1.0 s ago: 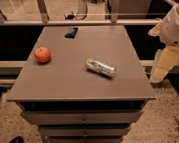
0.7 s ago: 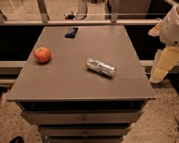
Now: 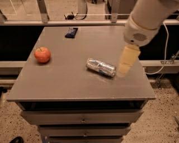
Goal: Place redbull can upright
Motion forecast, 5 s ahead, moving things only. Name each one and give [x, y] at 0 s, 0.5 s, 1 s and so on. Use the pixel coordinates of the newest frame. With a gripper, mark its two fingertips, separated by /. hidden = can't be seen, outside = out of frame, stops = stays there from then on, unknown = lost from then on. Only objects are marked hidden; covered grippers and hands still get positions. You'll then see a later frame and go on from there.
silver and blue Red Bull can: [101, 68] [101, 68] [101, 68] [101, 68] [101, 68] [101, 63] [101, 54] [102, 45] [103, 42] [105, 43] [106, 45]
robot gripper with yellow fingers: [121, 75]/[125, 33] [103, 75]/[109, 36] [97, 79]/[105, 43] [95, 80]/[103, 47] [92, 78]/[101, 49] [91, 68]/[97, 56] [91, 59]/[97, 47] [93, 49]/[98, 36] [95, 46]/[100, 31] [98, 46]/[102, 32] [101, 46]/[104, 34]

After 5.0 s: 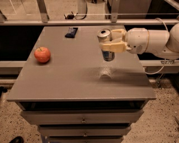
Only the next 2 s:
silver and blue Red Bull can: [106, 45] [109, 51] [111, 56] [113, 60] [113, 60]
robot gripper with yellow fingers: [101, 46]/[104, 34] [104, 51]/[107, 41] [107, 56]/[110, 46] [109, 62]/[113, 49] [111, 70]/[115, 48]

